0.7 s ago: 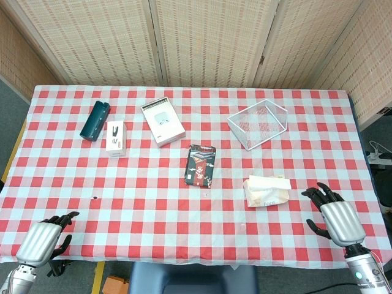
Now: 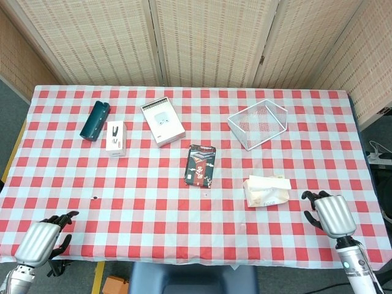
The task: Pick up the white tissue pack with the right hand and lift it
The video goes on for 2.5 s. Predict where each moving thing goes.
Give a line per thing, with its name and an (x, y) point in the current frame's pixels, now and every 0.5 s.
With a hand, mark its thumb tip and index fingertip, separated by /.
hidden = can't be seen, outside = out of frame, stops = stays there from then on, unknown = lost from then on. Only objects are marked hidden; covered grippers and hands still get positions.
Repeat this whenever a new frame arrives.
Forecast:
white tissue pack: (267, 192) (267, 192) (267, 192) (267, 192) (267, 192) (265, 171)
right robot hand: (306, 213)/(303, 197) (288, 201)/(285, 187) (282, 194)/(280, 184) (280, 190)/(278, 183) (277, 184)/(275, 181) (287, 144)/(285, 142)

